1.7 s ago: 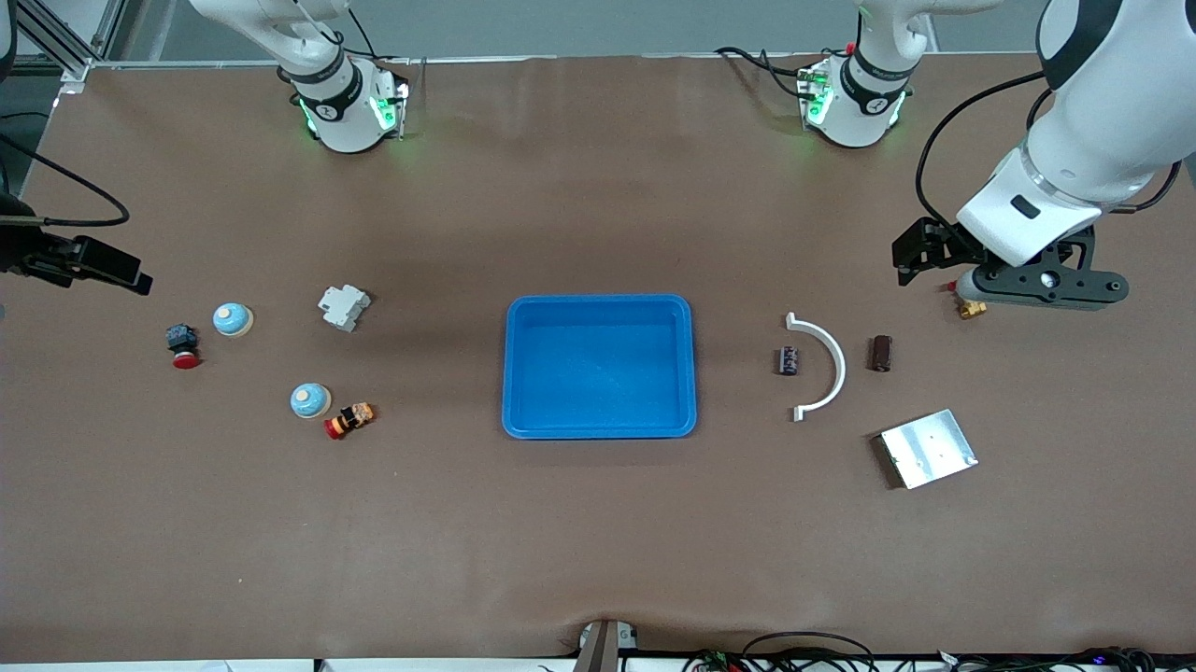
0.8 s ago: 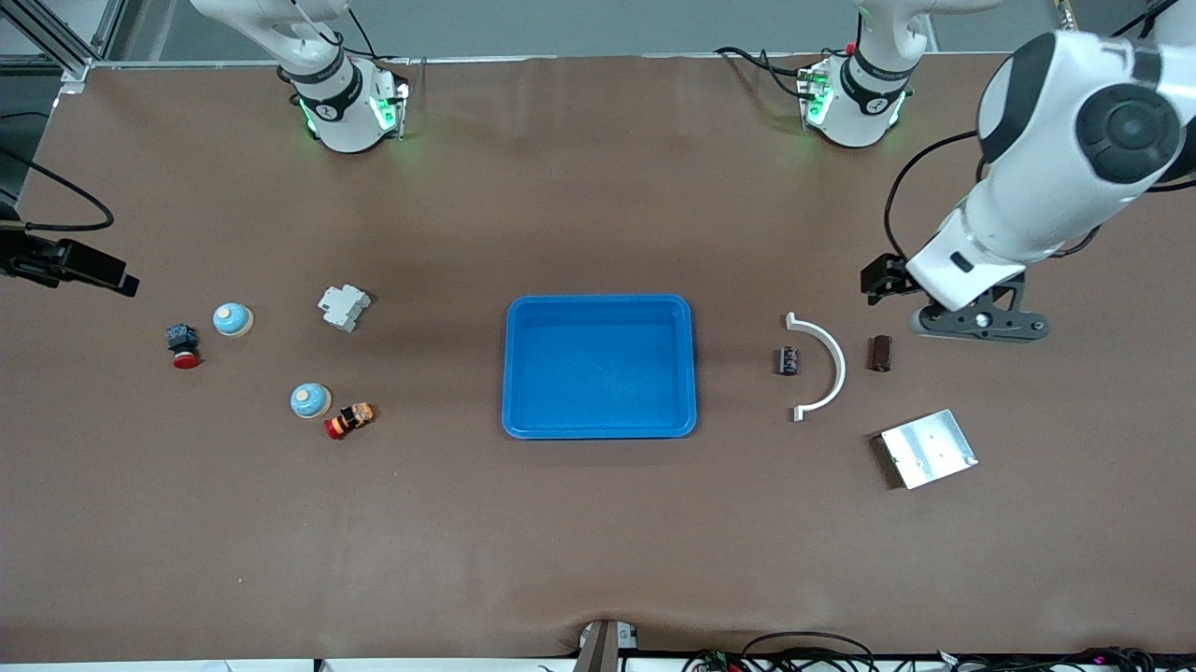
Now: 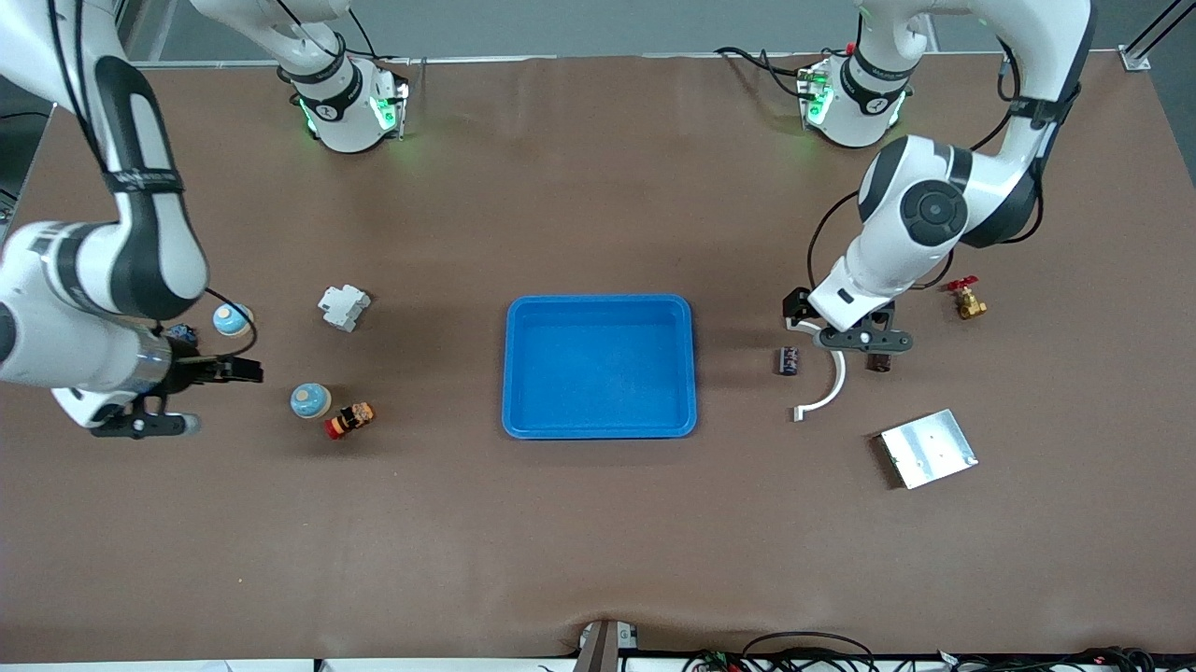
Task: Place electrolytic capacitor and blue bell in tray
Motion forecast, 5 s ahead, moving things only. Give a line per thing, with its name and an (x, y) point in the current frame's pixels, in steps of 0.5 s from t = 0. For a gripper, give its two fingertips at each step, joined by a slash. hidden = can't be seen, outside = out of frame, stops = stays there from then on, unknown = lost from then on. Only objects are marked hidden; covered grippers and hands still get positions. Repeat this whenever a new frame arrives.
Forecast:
blue bell: (310, 399) (310, 399) (310, 399) (310, 399) (310, 399) (312, 399) (332, 393) (388, 378) (463, 358) (539, 337) (544, 339)
black electrolytic capacitor: (789, 360) (789, 360) (789, 360) (789, 360) (789, 360) (781, 366) (739, 374) (692, 378) (670, 383) (648, 388) hidden
robot's left gripper: (795, 322)/(849, 325) (769, 345)/(818, 348) (762, 353)/(810, 355) (773, 357)/(800, 359) (780, 364)/(797, 362) (782, 380)/(795, 368) (735, 378)/(741, 362) (670, 382)/(672, 364) (659, 395)/(659, 378) (645, 389)/(645, 372) (643, 388)/(644, 371)
robot's right gripper: (204, 378)/(258, 376) (269, 403)/(320, 396) (271, 406)/(319, 399) (276, 406)/(324, 399) (285, 405)/(332, 399) (296, 403)/(329, 399) (301, 395)/(334, 389) (394, 376)/(430, 376) (482, 340)/(517, 345) (525, 327)/(559, 333) (525, 337)/(557, 344)

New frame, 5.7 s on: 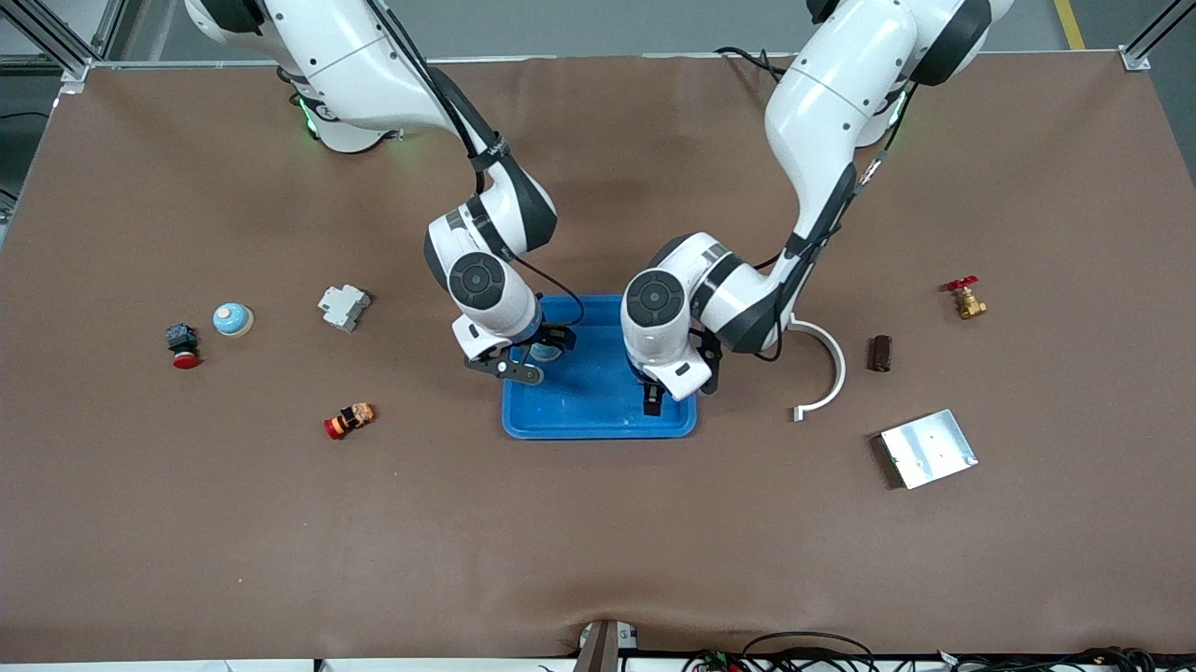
robot's left gripper: (654, 404)/(658, 356) (671, 402)/(692, 355) (694, 389)/(734, 353) (677, 381)/(726, 357) (689, 387)/(742, 373) (736, 374)/(791, 369) (783, 345)/(838, 348) (846, 345)/(899, 351) (851, 346)/(902, 351) (862, 353)/(912, 359) (859, 352)/(909, 359)
robot's right gripper: (518, 334)/(562, 344) (463, 348)/(510, 363) (317, 370)/(369, 384) (218, 348)/(268, 355) (163, 338)/(210, 335) (191, 333)/(236, 328) (209, 332)/(252, 326) (213, 330)/(256, 324) (217, 327)/(260, 322) (218, 326)/(259, 319) (223, 317)/(252, 311)

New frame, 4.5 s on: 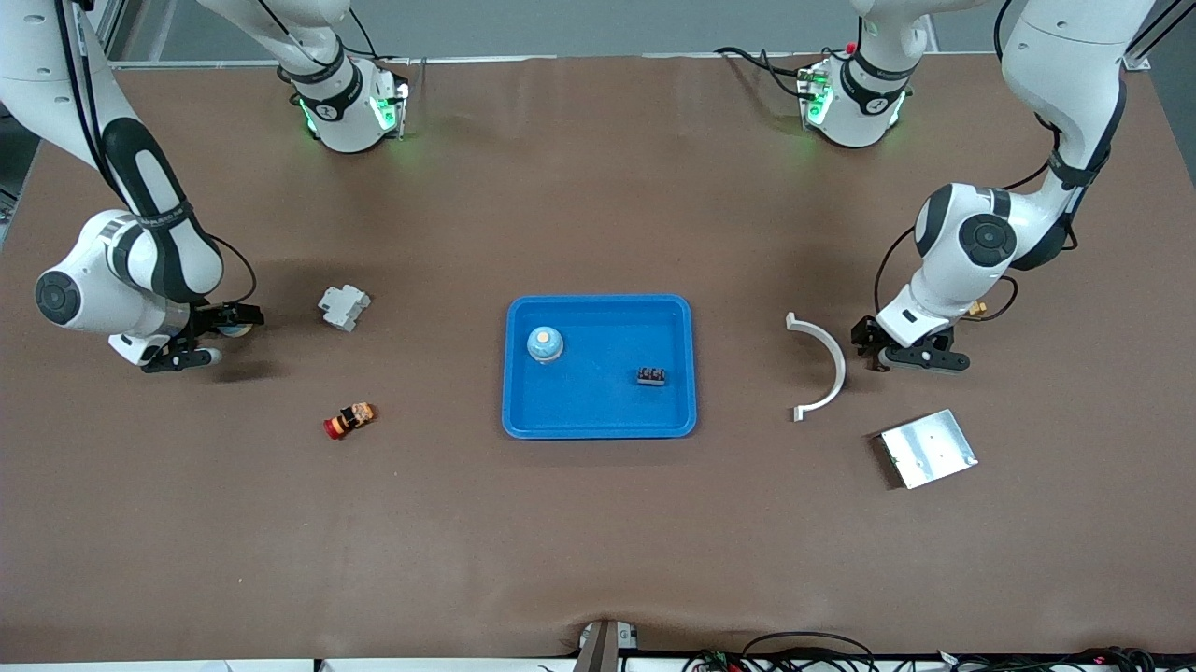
blue bell: (232, 319) (233, 315) (218, 316) (290, 344) (383, 368) (475, 392) (528, 383) (538, 387) (540, 395) stops
dark brown electrolytic capacitor: (880, 353) (880, 353) (880, 353) (884, 351) (880, 352) (875, 352) (832, 342) (765, 321) (721, 318) (683, 327) (658, 338)
robot's left gripper: (862, 352)/(912, 359) (860, 352)/(909, 359) (872, 352)/(920, 359) (884, 357)/(902, 358) (878, 363)/(894, 362) (873, 358)/(889, 354) (831, 349)/(844, 339) (761, 326)/(771, 313) (711, 316)/(717, 301) (670, 340)/(672, 325) (653, 345)/(654, 330)
robot's right gripper: (218, 326)/(260, 319) (223, 319)/(251, 313) (205, 321)/(234, 314) (280, 350)/(312, 344) (368, 370)/(403, 373) (457, 392)/(490, 402) (513, 379)/(545, 391) (521, 383)/(552, 395) (514, 382)/(554, 398) (492, 393)/(537, 414) (355, 394)/(409, 410)

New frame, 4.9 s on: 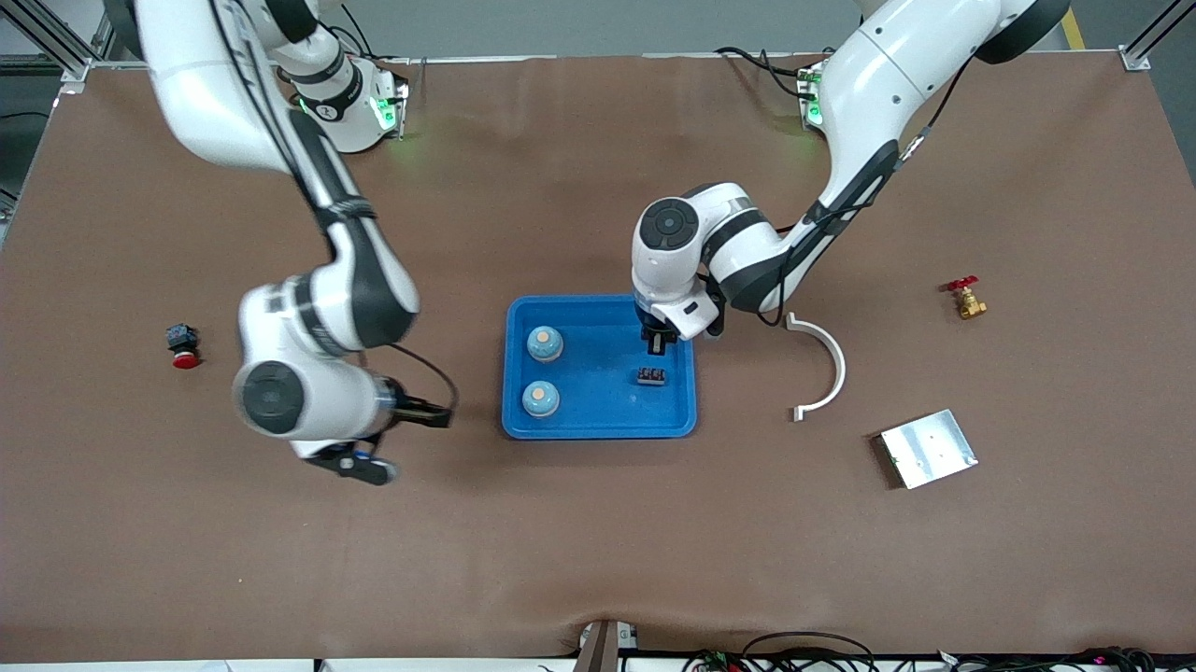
robot's left gripper: (656, 345)/(657, 330) (651, 346)/(652, 332) (657, 349)/(657, 334) (655, 349)/(656, 335) (653, 354)/(654, 329) (654, 366)/(654, 322) (659, 376)/(666, 329) (663, 373)/(684, 327) (656, 368)/(694, 331) (694, 375)/(747, 349) (740, 385)/(799, 372)
robot's right gripper: (395, 398)/(446, 413) (246, 371)/(305, 385) (126, 317)/(191, 324) (30, 289)/(106, 292) (41, 291)/(117, 293) (36, 276)/(111, 281) (30, 250)/(105, 261) (30, 249)/(104, 261) (24, 249)/(100, 262) (3, 233)/(84, 249) outside/(77, 242)

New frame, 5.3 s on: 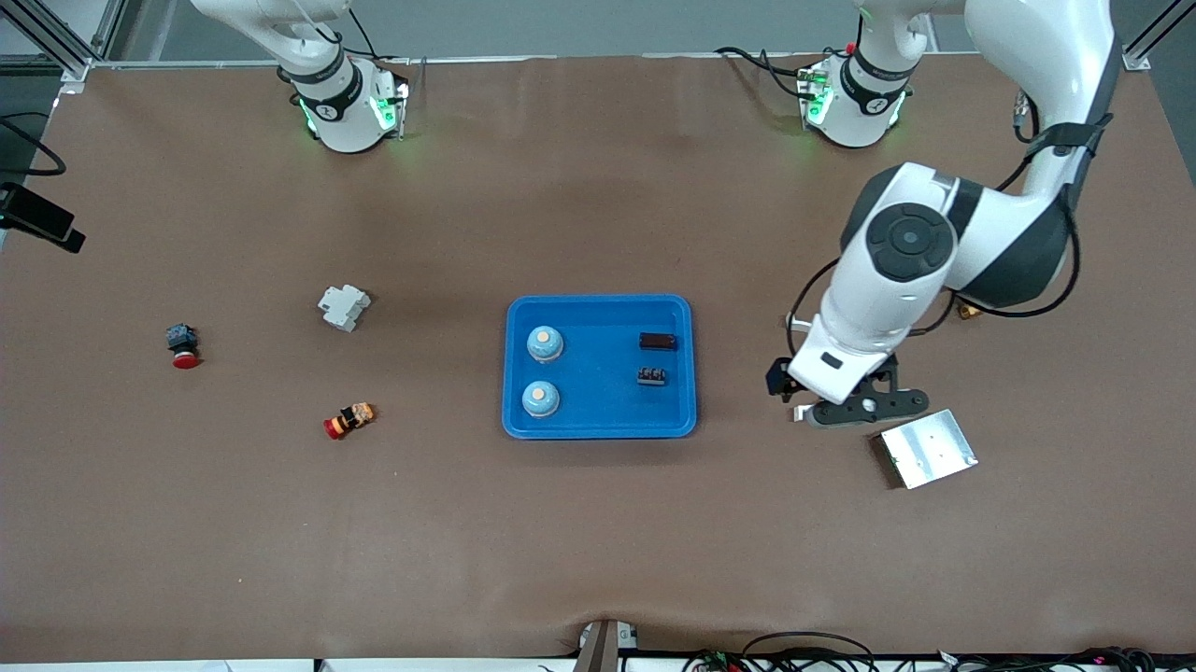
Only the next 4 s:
robot's left gripper: (786, 397)/(850, 389) (829, 406)/(895, 402) (880, 414)/(950, 411) (913, 383)/(985, 383) (975, 329)/(1052, 334) (1003, 283)/(1083, 286) (1003, 273)/(1082, 275) (1001, 267)/(1080, 265) (1000, 265)/(1078, 264)

